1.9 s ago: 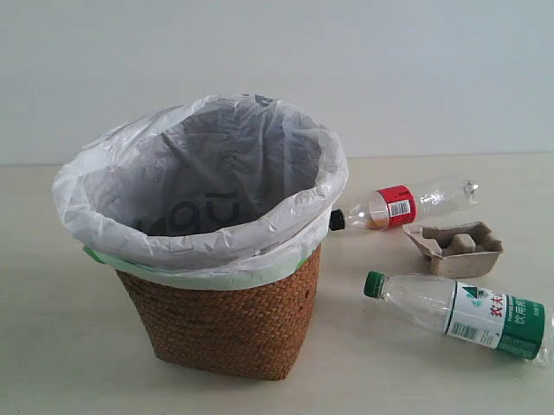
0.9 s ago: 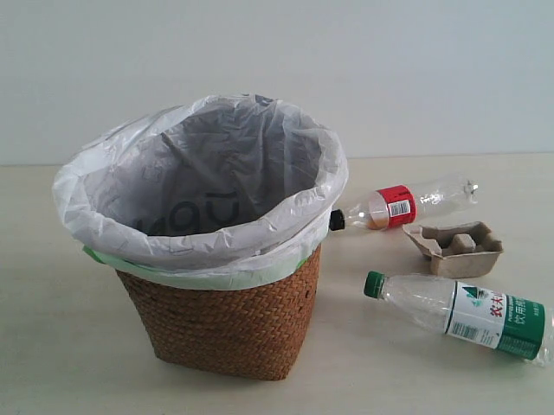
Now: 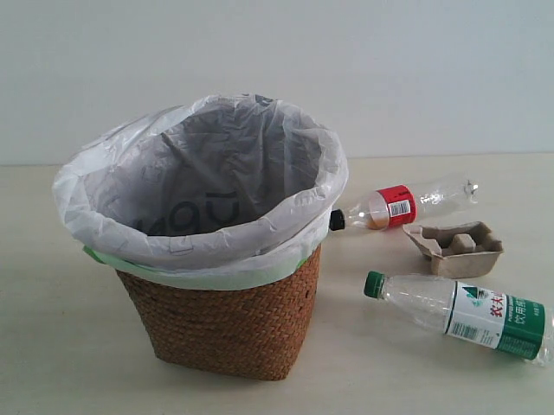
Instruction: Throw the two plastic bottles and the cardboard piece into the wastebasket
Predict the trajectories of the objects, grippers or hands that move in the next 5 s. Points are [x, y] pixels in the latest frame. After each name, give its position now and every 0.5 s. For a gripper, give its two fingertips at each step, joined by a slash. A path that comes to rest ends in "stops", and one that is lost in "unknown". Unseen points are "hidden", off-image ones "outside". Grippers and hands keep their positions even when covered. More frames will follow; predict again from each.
green-label water bottle: [464, 315] [464, 315] [464, 315] [467, 316] [464, 324] [450, 249] [486, 100] [500, 41] [506, 38] [481, 36] [365, 117]
robot's right gripper: outside outside [507, 298]/[541, 264] [496, 337]/[519, 299] [468, 376]/[492, 346] [404, 322]/[437, 308] [438, 90]/[490, 80] [406, 63]/[459, 66] outside [552, 73]/outside outside

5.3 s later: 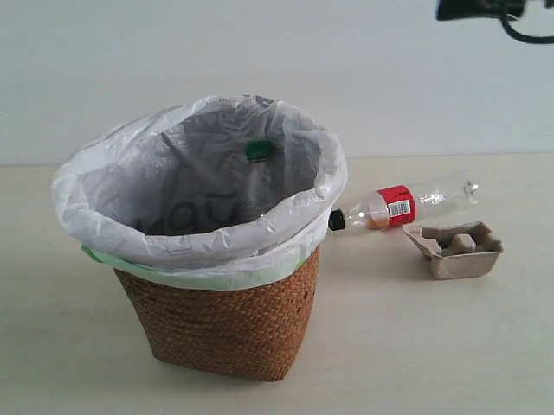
green-label water bottle: [257, 237] [216, 261] stops
cardboard egg carton piece: [455, 250] [455, 250] [455, 250] [455, 250] [457, 247] [456, 247] [454, 249] [454, 249] [455, 242] [493, 200] [450, 91]
robot's right gripper: outside/[452, 16] [459, 144]/[520, 148] [460, 232]/[498, 231] [450, 221]/[501, 218] [444, 242]/[495, 237] [448, 236]/[500, 232] [460, 228]/[513, 224] [451, 238]/[503, 236] [451, 249]/[488, 249] [501, 173]/[545, 168] [453, 147]/[496, 150]

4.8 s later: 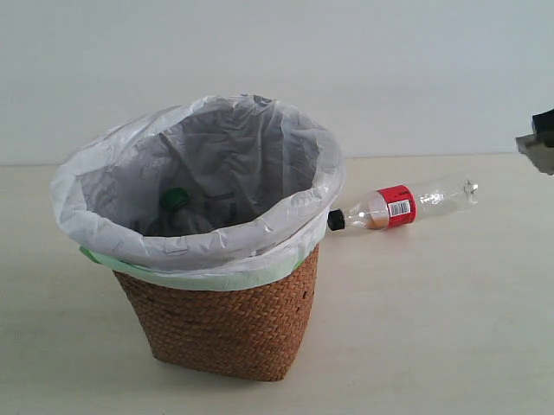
cardboard egg carton piece: [549, 151] [303, 1] [530, 112] hidden hidden hidden hidden hidden hidden hidden hidden
red-label cola bottle: [407, 204] [407, 204] [407, 204] [407, 204] [407, 204] [407, 204] [407, 204] [407, 204] [413, 204] [417, 201] [491, 28]
robot's right gripper: outside outside outside [308, 15]/[349, 35] outside/[368, 21] [415, 135]/[478, 141] [376, 175]/[425, 194] [367, 183]/[409, 209] [364, 210]/[404, 235] [382, 217]/[420, 227] [452, 87]/[507, 79]

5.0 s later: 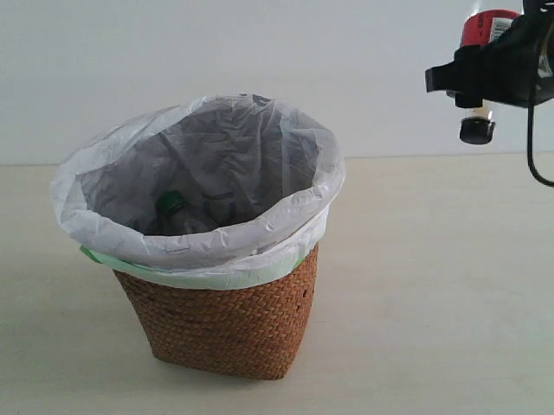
red-label cola bottle: [491, 28] [374, 10] [326, 78] [278, 145] [239, 199] stops
robot's right gripper: [452, 87]/[507, 79] [310, 48]/[360, 52] [477, 81]/[538, 79] outside outside/[398, 6] [434, 91]/[548, 68] [378, 214]/[433, 202] [396, 155]/[397, 155] outside outside outside

